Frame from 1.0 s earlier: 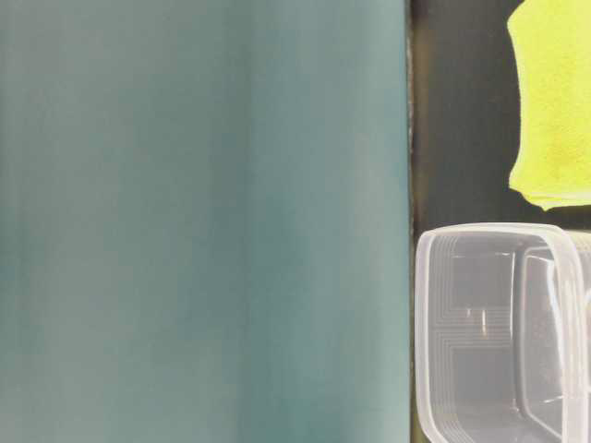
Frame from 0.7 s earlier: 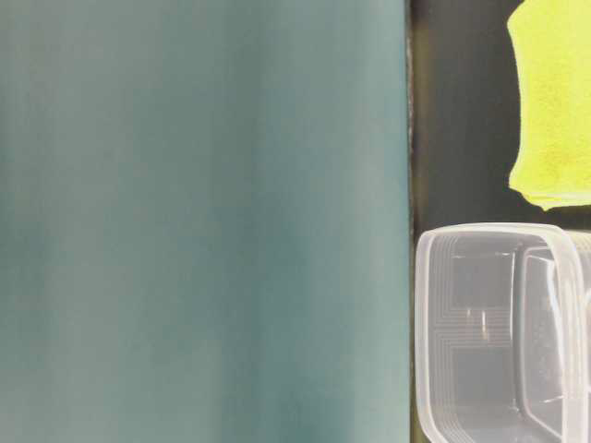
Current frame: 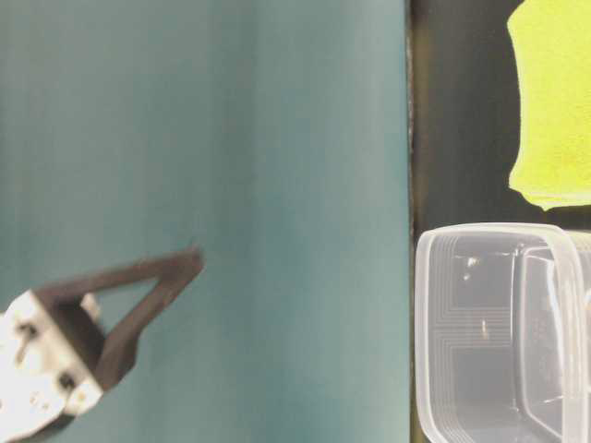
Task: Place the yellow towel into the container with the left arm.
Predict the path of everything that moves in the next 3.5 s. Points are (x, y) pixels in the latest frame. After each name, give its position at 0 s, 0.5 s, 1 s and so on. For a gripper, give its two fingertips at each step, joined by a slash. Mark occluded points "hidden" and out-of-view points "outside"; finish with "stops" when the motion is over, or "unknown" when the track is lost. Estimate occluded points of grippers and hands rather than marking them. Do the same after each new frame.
yellow towel: (554, 104) (554, 104) (554, 104) (556, 102) (486, 103) (324, 160) (337, 336) (460, 343)
black robot gripper: (198, 251)/(203, 263) (319, 146)/(323, 158) (561, 80)/(563, 93) (589, 63)/(589, 74) (486, 72)/(487, 82) (273, 147)/(275, 159) (298, 349)/(298, 360) (420, 362)/(422, 373)

